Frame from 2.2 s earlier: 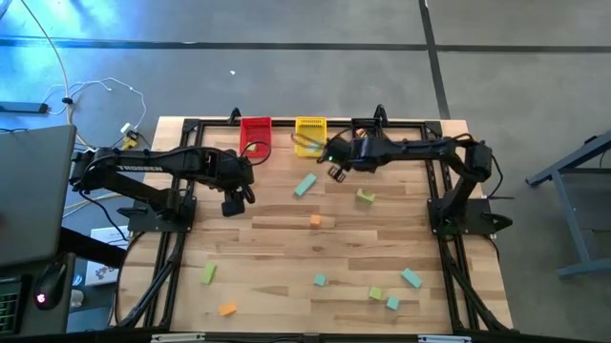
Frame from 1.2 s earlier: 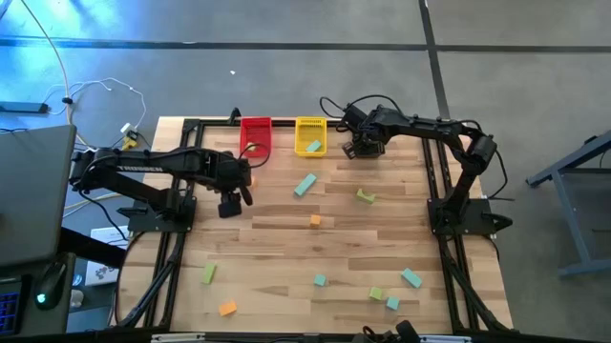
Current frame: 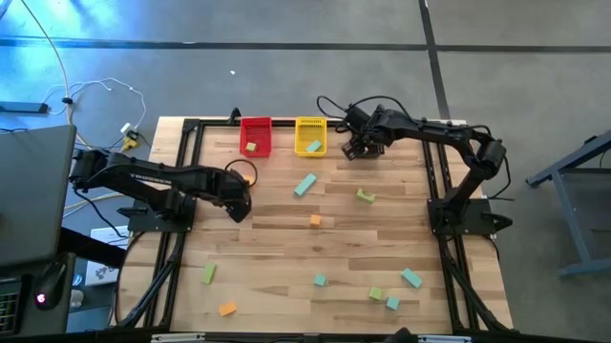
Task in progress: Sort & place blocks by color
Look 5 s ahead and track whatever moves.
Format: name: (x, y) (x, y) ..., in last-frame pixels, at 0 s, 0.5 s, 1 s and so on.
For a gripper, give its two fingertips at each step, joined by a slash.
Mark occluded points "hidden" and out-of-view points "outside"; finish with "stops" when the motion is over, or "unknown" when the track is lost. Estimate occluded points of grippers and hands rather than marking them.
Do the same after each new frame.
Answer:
robot's left gripper: (229, 196)/(237, 203) (230, 196)/(238, 204) (230, 199)/(238, 206) (239, 201)/(242, 205) (253, 193)/(255, 198) (258, 153)/(262, 157) (250, 132)/(254, 136) (256, 134)/(260, 138) (257, 135)/(263, 141) (261, 133)/(268, 140) (252, 142)/(258, 150)
robot's right gripper: (358, 144)/(366, 139) (356, 145)/(365, 139) (356, 146)/(364, 140) (349, 153)/(357, 147) (333, 159)/(339, 151) (320, 154)/(325, 146) (304, 154)/(307, 144) (301, 154)/(303, 144) (303, 164)/(304, 154) (301, 167)/(301, 156) (309, 180)/(306, 171)

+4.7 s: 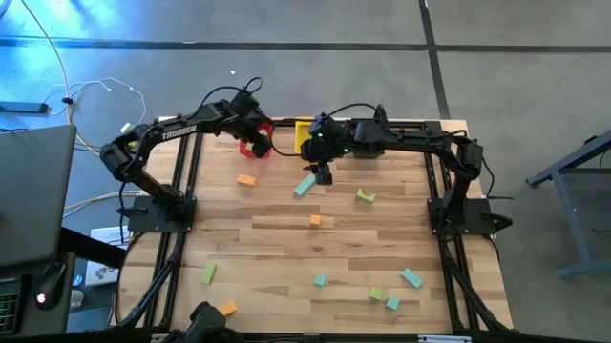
long teal block: (305, 185) (305, 185) (305, 185) (305, 185) (305, 185) (306, 170) (307, 144) (308, 122) (308, 129) (307, 135) (306, 136)
robot's left gripper: (261, 138)/(267, 145) (248, 145)/(254, 153) (246, 145)/(252, 153) (246, 145)/(252, 153) (246, 145)/(251, 153) (246, 145)/(251, 154) (247, 145)/(251, 155) (250, 157)/(252, 168) (249, 163)/(249, 175) (246, 170)/(246, 182) (247, 173)/(245, 184)
robot's right gripper: (304, 169)/(303, 158) (308, 188)/(304, 178) (304, 190)/(299, 181) (305, 192)/(301, 183) (308, 194)/(305, 187) (304, 192)/(303, 187) (294, 155)/(296, 150) (304, 122)/(308, 119) (307, 131)/(311, 128) (306, 135)/(313, 129) (307, 128)/(314, 122)

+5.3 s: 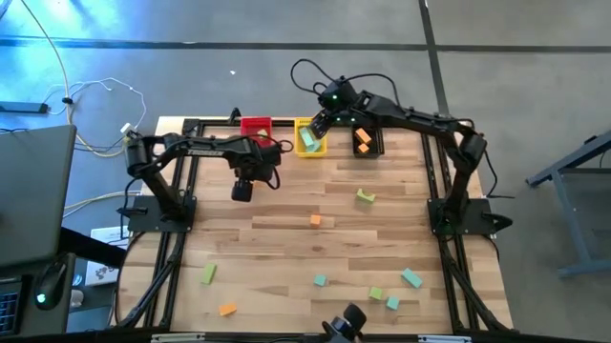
orange rectangular block: (246, 180) hidden hidden (271, 187) (291, 188) (304, 188) (315, 186) (318, 185) (318, 184) (319, 183) hidden
robot's left gripper: (247, 174)/(245, 185) (246, 175)/(244, 186) (250, 187)/(250, 192) (269, 187)/(268, 192) (295, 185)/(294, 191) (313, 185)/(313, 191) (324, 180)/(323, 187) (329, 177)/(328, 184) (329, 177)/(328, 185) (327, 175)/(327, 186) (313, 162)/(317, 177)
robot's right gripper: (313, 120)/(320, 114) (317, 124)/(324, 116) (317, 148)/(322, 139) (316, 174)/(318, 163) (315, 185)/(316, 173) (319, 186)/(319, 174) (324, 187)/(324, 175) (327, 188)/(328, 176) (327, 184)/(328, 178) (327, 181)/(329, 176) (337, 172)/(340, 167)

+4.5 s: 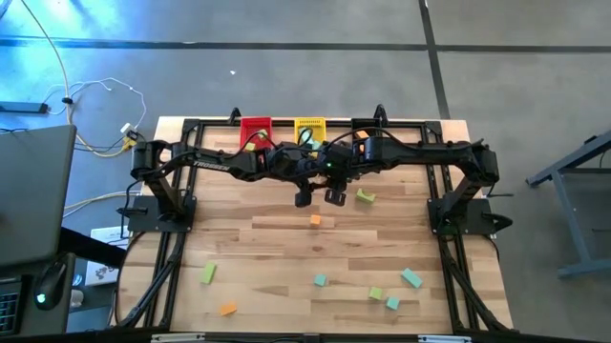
orange rectangular block: (319, 183) hidden hidden hidden hidden (367, 139) hidden hidden hidden (368, 135) (371, 131)
robot's left gripper: (327, 175)/(327, 186) (313, 162)/(317, 177) (303, 169)/(305, 184) (299, 182)/(299, 197) (290, 183)/(290, 198) (278, 190)/(277, 205) (268, 187)/(268, 202) (266, 181)/(267, 198) stops
robot's right gripper: (327, 181)/(329, 176) (337, 172)/(340, 167) (357, 144)/(361, 139) (369, 134)/(374, 131) (364, 142)/(369, 139) (362, 134)/(369, 130) (362, 140)/(370, 134) (361, 144)/(369, 139) (358, 146)/(366, 141) (360, 132)/(369, 127) (361, 138)/(368, 133)

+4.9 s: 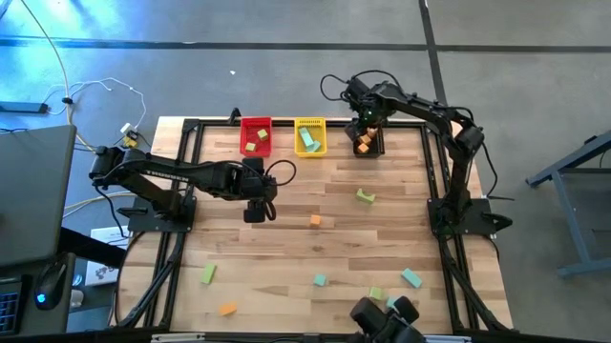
green arch block: (366, 196) (366, 196) (366, 196) (366, 196) (366, 196) hidden hidden hidden hidden hidden (293, 189)
robot's left gripper: (267, 181)/(267, 197) (264, 185)/(264, 202) (265, 190)/(264, 206) (263, 191)/(262, 208) (264, 191)/(262, 208) (264, 191)/(262, 207) (263, 194)/(260, 210) (273, 194)/(271, 209) (287, 185)/(286, 201) (293, 181)/(293, 197) (295, 182)/(295, 198)
robot's right gripper: (362, 133)/(370, 127) (362, 164)/(368, 156) (364, 183)/(368, 174) (365, 196)/(368, 186) (365, 203)/(368, 194) (365, 201)/(366, 199) (353, 207)/(354, 206) (336, 204)/(336, 203) (318, 201)/(318, 199) (304, 198)/(304, 196) (296, 196)/(296, 194)

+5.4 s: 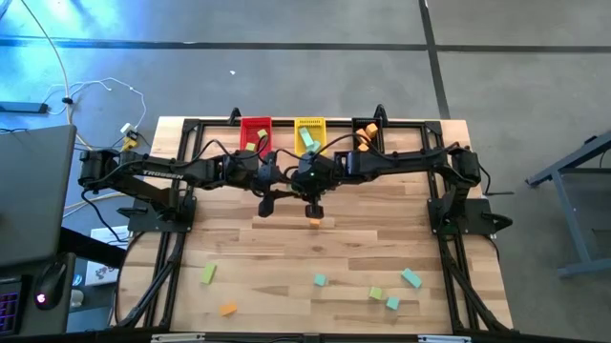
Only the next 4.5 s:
green arch block: (291, 189) (282, 181) hidden hidden hidden hidden hidden hidden (249, 139) (249, 139)
robot's left gripper: (295, 185)/(295, 194) (290, 186)/(289, 193) (265, 146)/(268, 152) (252, 131)/(255, 136) (250, 129)/(254, 134) (252, 130)/(257, 136) (251, 127)/(259, 137) (258, 134)/(266, 145) (267, 150)/(272, 163) (263, 152)/(269, 165)
robot's right gripper: (295, 196)/(295, 194) (301, 197)/(301, 190) (322, 205)/(324, 198) (345, 223)/(346, 215) (362, 252)/(365, 244) (384, 271)/(390, 264) (400, 280)/(406, 273) (404, 282)/(410, 275) (417, 276)/(422, 268) (417, 273)/(423, 266)

